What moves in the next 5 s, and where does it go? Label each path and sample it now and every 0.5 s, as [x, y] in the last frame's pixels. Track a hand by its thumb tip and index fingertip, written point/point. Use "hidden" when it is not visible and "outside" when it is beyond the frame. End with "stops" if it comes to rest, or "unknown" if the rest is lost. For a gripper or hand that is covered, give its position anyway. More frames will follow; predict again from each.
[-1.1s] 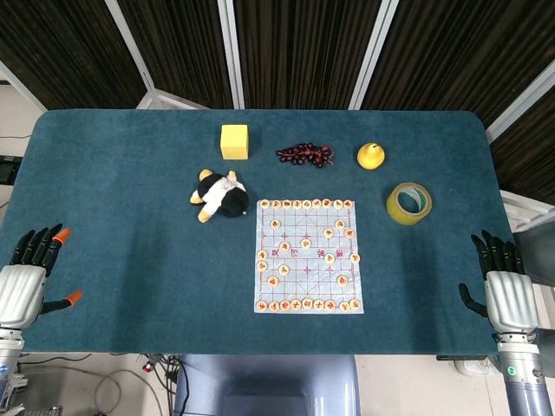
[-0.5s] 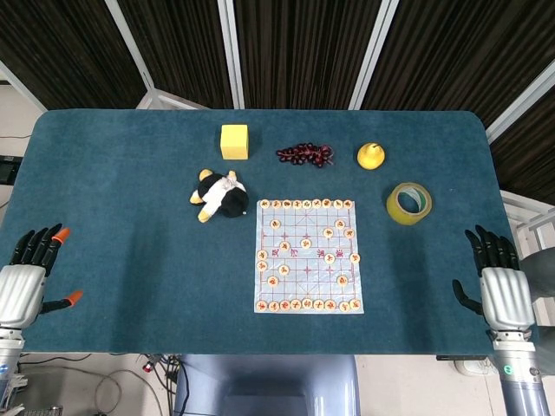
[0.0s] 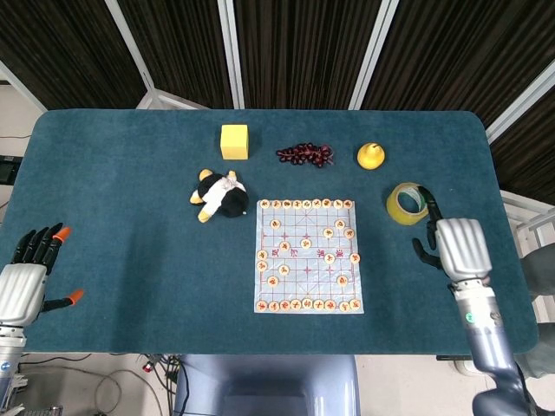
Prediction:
round Chinese chess piece with red character: [330, 258] [330, 258] [330, 258] [330, 258] [330, 258] [330, 258] [330, 258] [329, 257] [328, 251] [327, 247] [328, 246]
right robot hand: [415, 240]/[421, 188] [358, 242]/[353, 209] [334, 257]/[330, 233] [331, 262]/[329, 241] [331, 268]/[330, 246] [330, 268]/[329, 248] [329, 268]/[329, 250] [329, 264]/[329, 251] [328, 258]/[328, 245] [326, 254]/[327, 241] [327, 253]/[328, 240]

